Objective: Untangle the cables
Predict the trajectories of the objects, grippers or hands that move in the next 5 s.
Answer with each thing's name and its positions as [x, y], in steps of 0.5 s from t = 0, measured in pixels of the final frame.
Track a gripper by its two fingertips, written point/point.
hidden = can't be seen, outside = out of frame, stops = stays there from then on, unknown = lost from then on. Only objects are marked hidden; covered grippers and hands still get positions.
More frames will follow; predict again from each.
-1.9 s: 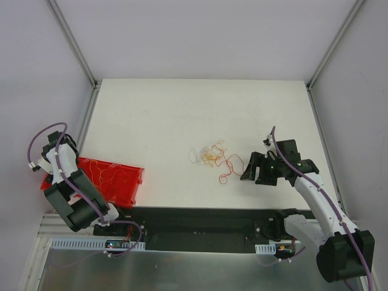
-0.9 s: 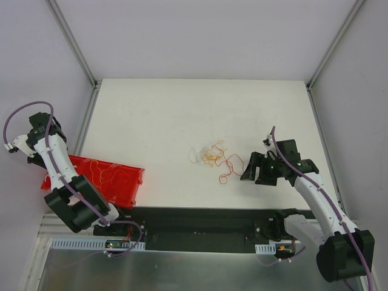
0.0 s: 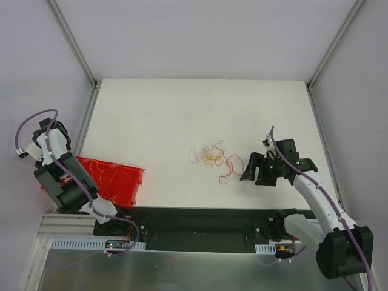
red cable: [230, 166] [230, 166] [230, 166] [230, 166] [230, 166] [230, 166] [230, 166] [230, 164] [228, 153] [234, 135] [253, 104]
orange cable: [214, 153] [214, 153] [214, 153] [214, 153] [214, 153] [214, 153] [214, 154] [215, 154] [215, 163] [223, 161] [226, 155]
yellow cable: [211, 158] [211, 158] [211, 158] [211, 158] [211, 158] [211, 158] [211, 158] [211, 158] [212, 169] [219, 168] [222, 165]
thin white cable: [199, 156] [199, 156] [199, 156] [199, 156] [199, 156] [199, 156] [199, 156] [199, 156] [203, 160] [207, 162] [210, 162]
robot's left gripper: [58, 183]/[60, 180] [59, 184]/[67, 167] [62, 182]/[71, 167] [107, 152]/[122, 136] [188, 165]/[203, 164] [200, 164]/[216, 163] [190, 164]/[206, 165] [197, 147]/[208, 148] [207, 136]/[219, 136] [218, 138]/[229, 133] [223, 144]/[233, 138]
robot's right gripper: [241, 179]/[255, 182] [241, 179]/[255, 182] [240, 179]/[254, 183] [240, 179]/[254, 183] [239, 181]/[252, 185] [226, 186]/[238, 189] [221, 177]/[225, 178] [227, 171]/[227, 171] [235, 135]/[235, 135] [239, 103]/[239, 103] [263, 61]/[263, 61]

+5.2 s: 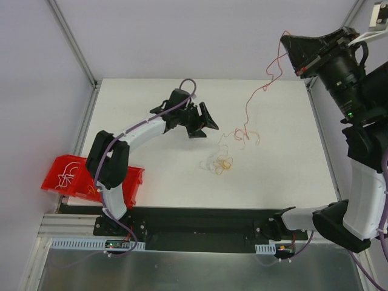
red cable: [264, 89] [257, 99] [216, 136] [194, 165] [193, 178] [201, 181] [201, 182] [208, 179] [211, 178] [199, 172] [180, 163]
robot's left gripper: [207, 135]/[218, 127] [209, 116]/[221, 112] [156, 121]/[172, 119] [143, 149]/[161, 143] [164, 174]/[183, 170] [178, 175]/[198, 174] [179, 187]/[200, 180] [189, 187]/[208, 178] [193, 187]/[210, 175] [196, 186]/[205, 180] [186, 175]/[187, 174]
robot's right gripper: [286, 36]/[286, 36] [277, 41]/[277, 41] [211, 106]/[211, 106] [178, 160]/[178, 160] [193, 176]/[199, 175] [222, 172]/[235, 172] [232, 181]/[245, 182] [235, 184]/[248, 184] stops

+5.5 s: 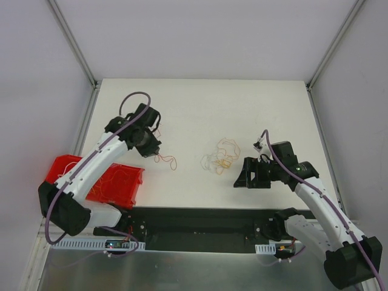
red cable: [162, 154] [146, 167] [129, 180] [124, 181] [123, 178] [122, 176] [123, 177] [124, 180] [125, 183] [126, 181] [127, 180]
robot's left gripper: [156, 153]/[156, 152] [109, 161]/[110, 161] [122, 198]/[123, 197] [124, 195]/[129, 192] [116, 179]/[131, 165] [112, 164]/[122, 161] [117, 162]/[126, 161] [117, 168]/[118, 167] [135, 191]/[136, 191] [124, 178]/[137, 169] [126, 161]/[142, 156]

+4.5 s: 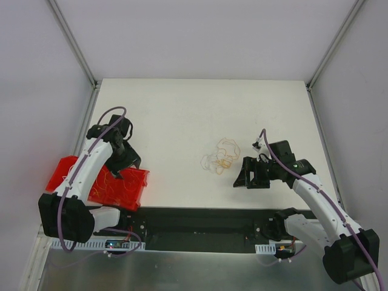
red compartment bin: [98, 183] [98, 183] [98, 183] [98, 184] [98, 185] [98, 185] [103, 178] stops
red cable: [126, 181] [127, 180] [127, 179] [127, 181] [126, 181] [126, 184] [130, 177] stops
robot's left gripper: [124, 178]/[137, 169] [126, 161]/[142, 156] [134, 159]/[143, 158] [137, 171]/[140, 171] [135, 162]/[136, 162] [140, 184]/[141, 183] [144, 172]/[146, 171] [132, 165]/[148, 152] [171, 162]/[189, 154] [199, 172]/[212, 167] [197, 175]/[210, 170]
robot's right gripper: [234, 185]/[247, 186] [234, 184]/[247, 186] [236, 183]/[249, 185] [236, 184]/[249, 188] [236, 183]/[248, 187] [234, 183]/[246, 187] [235, 182]/[248, 185] [234, 182]/[247, 185] [231, 178]/[244, 184] [230, 150]/[241, 157] [230, 160]/[232, 161]

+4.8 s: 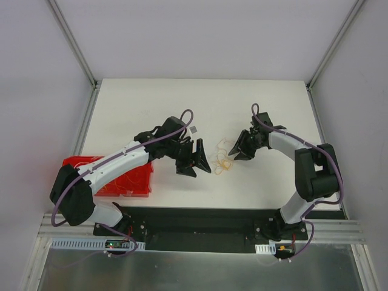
orange cable: [226, 154] [225, 157] [226, 158] [223, 159] [225, 161] [234, 153] [243, 132] [263, 102] [256, 118] [215, 159] [190, 171]
yellow cable: [223, 164] [223, 165] [223, 165] [222, 165] [220, 172] [229, 163] [229, 167] [224, 173] [223, 177] stops
thin white cable: [212, 162] [212, 162] [211, 162] [210, 162] [210, 166] [219, 165] [225, 169] [224, 167] [223, 171] stops
robot's left gripper: [198, 175]/[211, 170] [196, 163]/[209, 158] [193, 167]/[207, 162] [182, 169]/[197, 164] [190, 169]/[203, 166] [209, 152]/[222, 152] [217, 174]/[229, 171] [200, 173]/[213, 170] [197, 155]/[211, 152] [167, 126]/[186, 123] [154, 142]/[175, 139]
robot's right gripper: [230, 154]/[234, 157] [232, 163]/[232, 163] [241, 147]/[248, 152] [233, 153]/[234, 154] [236, 158]/[236, 158] [244, 147]/[244, 147] [255, 117]/[255, 117] [289, 91]/[289, 91] [266, 121]/[266, 121] [223, 149]/[223, 149] [199, 159]/[199, 159]

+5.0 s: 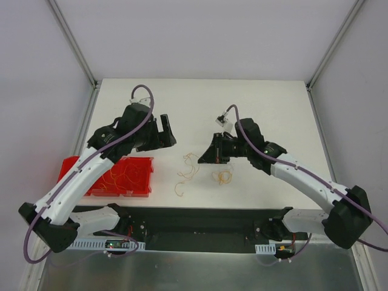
orange cable: [188, 172] [189, 178] [189, 178] [190, 178] [190, 178] [186, 176] [169, 160] [140, 166] [112, 175] [113, 180] [115, 180]
robot's left gripper: [155, 144]/[175, 141] [172, 171]/[191, 170] [189, 170]/[207, 175] [198, 161]/[211, 174] [194, 170]/[200, 183] [195, 180]/[196, 181] [182, 150]/[182, 151] [110, 139]/[111, 139] [111, 165]/[112, 165] [119, 180]/[120, 180] [108, 170]/[117, 162]
robot's right gripper: [198, 161]/[198, 161] [202, 172]/[211, 172] [236, 170]/[246, 170] [241, 173]/[251, 174] [243, 174]/[253, 176] [244, 177]/[253, 179] [242, 177]/[252, 179] [241, 177]/[250, 179] stops

